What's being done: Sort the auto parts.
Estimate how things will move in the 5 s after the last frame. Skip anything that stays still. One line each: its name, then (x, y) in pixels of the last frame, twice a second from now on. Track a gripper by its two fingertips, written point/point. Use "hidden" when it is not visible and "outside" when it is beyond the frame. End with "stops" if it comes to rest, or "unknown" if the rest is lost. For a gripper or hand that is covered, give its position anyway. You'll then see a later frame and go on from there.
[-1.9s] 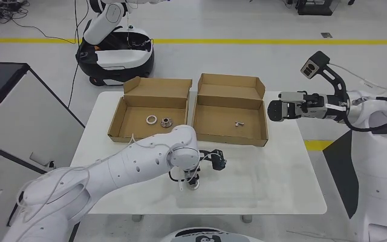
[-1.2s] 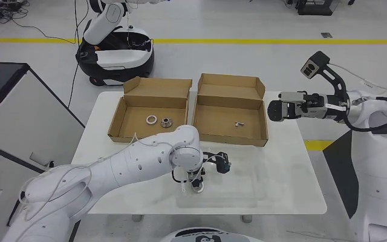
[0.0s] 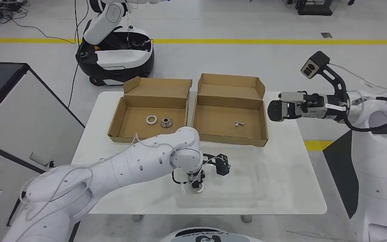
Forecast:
white ring part: (198, 188) (202, 183) (206, 168) (207, 163) (209, 159) (205, 151) (180, 129) (155, 108) (126, 91) (128, 87) (146, 88)
robot's left gripper: (197, 178)/(198, 190) (201, 180)/(201, 180) (206, 163)/(206, 164) (215, 154)/(215, 155) (213, 150)/(213, 151) (215, 136)/(215, 137) (199, 109)/(199, 109) (188, 100)/(187, 101) (130, 73)/(129, 74) (156, 80)/(155, 81) (164, 81)/(163, 81)

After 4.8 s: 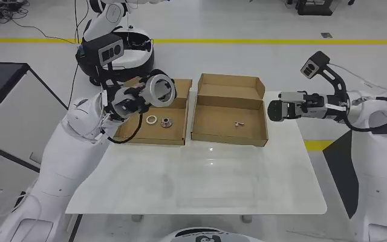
white ring part: (160, 90) (124, 84) (160, 94) (151, 95) (140, 95) (143, 74) (154, 76) (165, 84) (167, 90) (155, 92) (144, 98)
robot's left gripper: (173, 84)/(172, 84) (136, 73)/(135, 74) (175, 88)/(175, 88) (171, 88)/(170, 89) (155, 89)/(154, 90) (152, 72)/(151, 72) (182, 71)/(182, 72) (176, 86)/(177, 86) (171, 88)/(172, 88) (151, 94)/(152, 94) (141, 97)/(142, 97)

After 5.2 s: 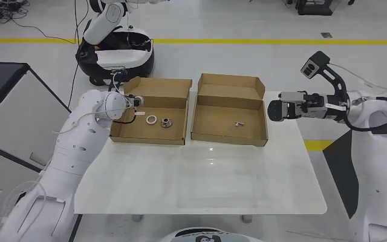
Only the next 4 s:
white ring part: (139, 101) (133, 113) (134, 118) stops
robot's left gripper: (135, 102)/(135, 102) (128, 113)/(128, 113) (127, 118)/(127, 118) (122, 119)/(134, 121) (113, 110)/(144, 114) (126, 97)/(157, 102) (139, 91)/(165, 97) (143, 85)/(157, 99) (143, 85)/(157, 99)

